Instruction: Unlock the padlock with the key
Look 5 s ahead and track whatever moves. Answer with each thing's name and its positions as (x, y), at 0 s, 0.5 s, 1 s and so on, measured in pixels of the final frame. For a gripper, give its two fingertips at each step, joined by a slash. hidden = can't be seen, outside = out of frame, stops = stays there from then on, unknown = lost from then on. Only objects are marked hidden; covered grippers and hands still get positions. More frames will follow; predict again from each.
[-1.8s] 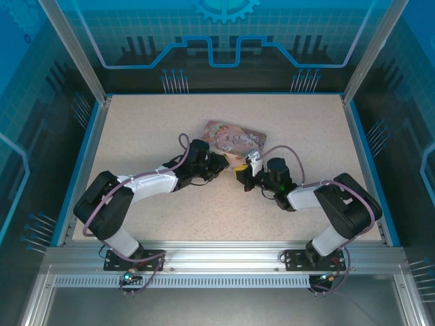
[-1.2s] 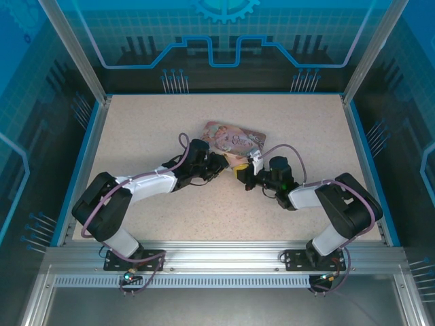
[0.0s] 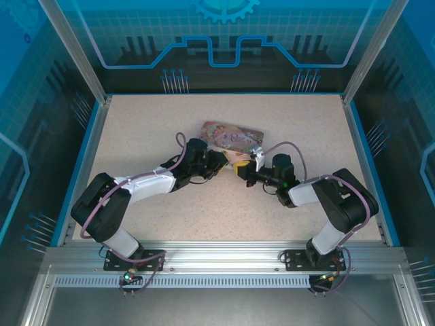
robot's left gripper: (226, 164)/(228, 162) (225, 164)/(227, 161) (223, 164)/(225, 162) (222, 164)/(224, 161) (221, 163)/(223, 161) (221, 162)/(223, 160) (220, 164)/(222, 161) (221, 164)/(223, 161) (222, 165)/(224, 163) (221, 172)/(224, 170) (221, 172)/(224, 170)
robot's right gripper: (234, 165)/(234, 165) (232, 166)/(232, 166) (231, 165)/(231, 165) (231, 165)/(231, 165) (229, 163)/(229, 163) (230, 162)/(230, 162) (228, 165)/(228, 165) (224, 168)/(225, 167) (228, 169)/(228, 169) (232, 176)/(232, 176) (229, 177)/(229, 177)

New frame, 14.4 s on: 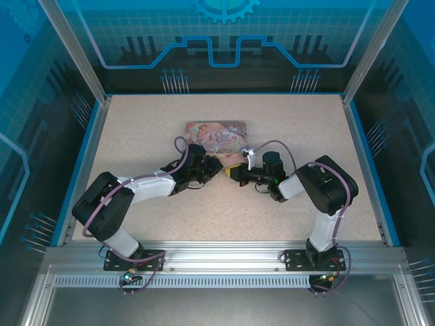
robot's left gripper: (220, 169)/(222, 166) (220, 168)/(223, 166) (220, 167)/(222, 164) (222, 171)/(224, 169) (223, 172)/(225, 169) (222, 172)/(224, 170) (222, 172)/(224, 170) (224, 171)/(226, 168) (223, 173)/(227, 168) (217, 176)/(226, 166) (213, 177)/(217, 171)

